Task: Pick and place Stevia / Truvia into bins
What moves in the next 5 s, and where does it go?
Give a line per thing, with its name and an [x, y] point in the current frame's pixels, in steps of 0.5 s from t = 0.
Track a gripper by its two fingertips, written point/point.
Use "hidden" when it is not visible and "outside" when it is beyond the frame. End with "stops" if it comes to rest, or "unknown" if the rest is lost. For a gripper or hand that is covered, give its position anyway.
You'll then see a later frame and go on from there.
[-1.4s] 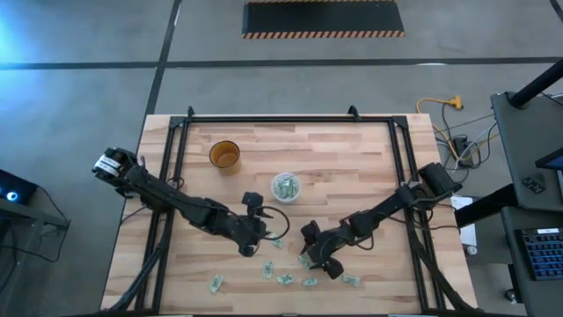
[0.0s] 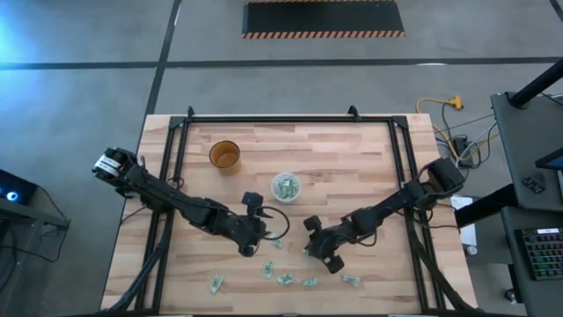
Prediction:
green sweetener packet: [306, 252] [299, 226] [291, 200] [286, 184] stops
robot's left gripper: [272, 217]/[270, 230] [272, 217]/[270, 230] [272, 216]/[271, 229] [272, 216]/[270, 229] [271, 217]/[269, 231] [252, 237]/[250, 251] [231, 268]/[230, 282] [217, 279]/[221, 290] [213, 275]/[218, 287] [208, 276]/[214, 286] [208, 274]/[213, 283]
robot's right gripper: [308, 254]/[306, 249] [303, 236]/[301, 233] [292, 192]/[292, 188] [289, 187]/[289, 182] [291, 188]/[291, 178] [315, 196]/[315, 184] [325, 214]/[324, 203] stops

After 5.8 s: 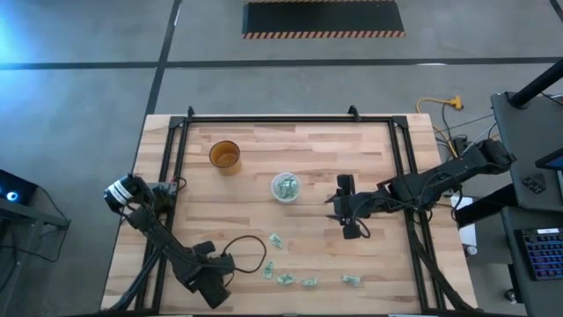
robot's left gripper: [217, 273]/[218, 277] [243, 244]/[243, 248] [268, 194]/[269, 198] [282, 175]/[282, 179] [281, 176]/[282, 183] [274, 176]/[277, 189] [266, 204]/[266, 218] [264, 216]/[263, 231] stops
robot's right gripper: [327, 215]/[325, 203] [327, 215]/[325, 203] [327, 215]/[326, 203] [327, 215]/[326, 203] [327, 215]/[326, 203] [328, 222]/[326, 211] [326, 258]/[320, 248] [314, 280]/[307, 270] [313, 289]/[307, 280] [311, 285]/[308, 281] [315, 273]/[314, 273]

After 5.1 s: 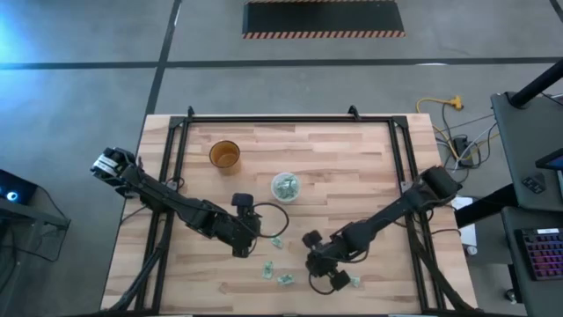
robot's left gripper: [261, 217]/[260, 232] [261, 217]/[260, 231] [261, 216]/[260, 231] [261, 216]/[260, 231] [261, 216]/[260, 231] [261, 216]/[260, 231] [261, 216]/[260, 231] [267, 223]/[265, 238] [273, 230]/[270, 244] [278, 232]/[274, 246] [276, 236]/[274, 244]
robot's right gripper: [315, 269]/[314, 268] [301, 226]/[301, 226] [290, 196]/[290, 195] [284, 188]/[284, 187] [285, 191]/[285, 190] [286, 192]/[286, 190] [288, 197]/[286, 188] [316, 212]/[314, 202] [341, 226]/[339, 218] stops

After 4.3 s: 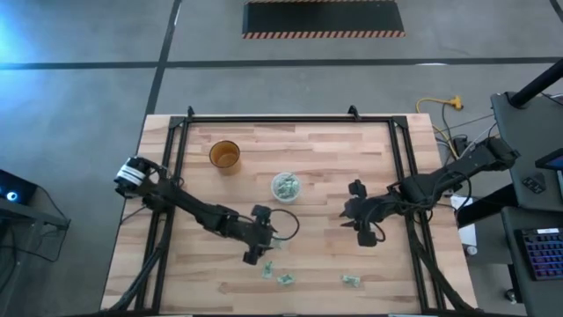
green sweetener packet: [275, 240] [275, 240] [276, 240] hidden hidden [287, 193] [285, 190] stops
robot's left gripper: [277, 232]/[273, 246] [277, 234]/[274, 245] [276, 238]/[275, 241] [280, 236]/[280, 236] [288, 204]/[288, 205] [289, 185]/[289, 185] [282, 184]/[282, 184] [284, 183]/[284, 183] [285, 176]/[286, 185] [279, 192]/[279, 202] [272, 223]/[270, 233]
robot's right gripper: [341, 225]/[340, 218] [341, 225]/[340, 218] [341, 225]/[340, 218] [341, 225]/[340, 218] [341, 225]/[340, 218] [341, 225]/[340, 218] [341, 224]/[340, 218] [341, 224]/[340, 218] [341, 224]/[340, 219] [341, 237]/[340, 231] [355, 265]/[353, 259]

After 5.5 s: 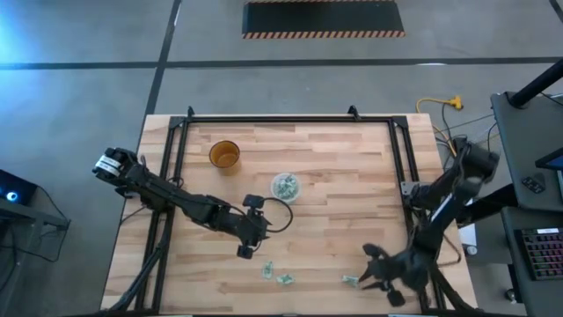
green sweetener packet: [351, 280] [351, 280] [350, 278] [346, 271] [335, 256] [324, 241] [305, 207] [289, 186] [285, 185] stops
robot's left gripper: [271, 225]/[269, 235] [271, 225]/[269, 235] [270, 225]/[268, 236] [268, 225]/[266, 236] [268, 225]/[266, 236] [266, 232]/[264, 242] [264, 235]/[261, 245] stops
robot's right gripper: [361, 288]/[358, 282] [351, 287]/[351, 282] [349, 282]/[349, 275] [352, 282]/[353, 272] [353, 278]/[353, 277] [332, 252]/[332, 252] [310, 198]/[310, 198] [288, 184]/[288, 183] [285, 185]/[285, 185] stops

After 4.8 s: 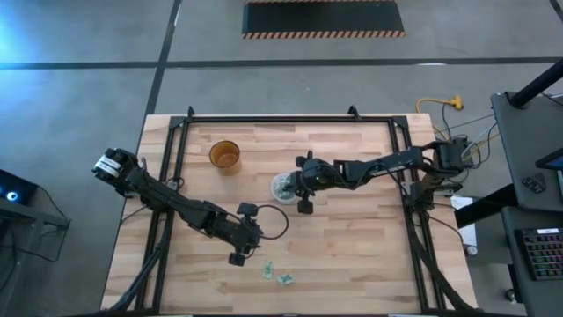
robot's left gripper: [262, 234]/[260, 245] [262, 234]/[260, 244] [262, 234]/[260, 244] [262, 234]/[260, 244] [263, 235]/[261, 245] [268, 251]/[265, 261] [270, 259]/[266, 269] [271, 266]/[267, 276] [270, 267]/[268, 271] [269, 261]/[268, 262] [276, 212]/[276, 212]
robot's right gripper: [284, 189]/[284, 189] [286, 191]/[286, 191] [287, 193]/[287, 193] [287, 196]/[286, 190] [295, 204]/[293, 196] [324, 231]/[322, 224] [335, 249]/[332, 244] stops

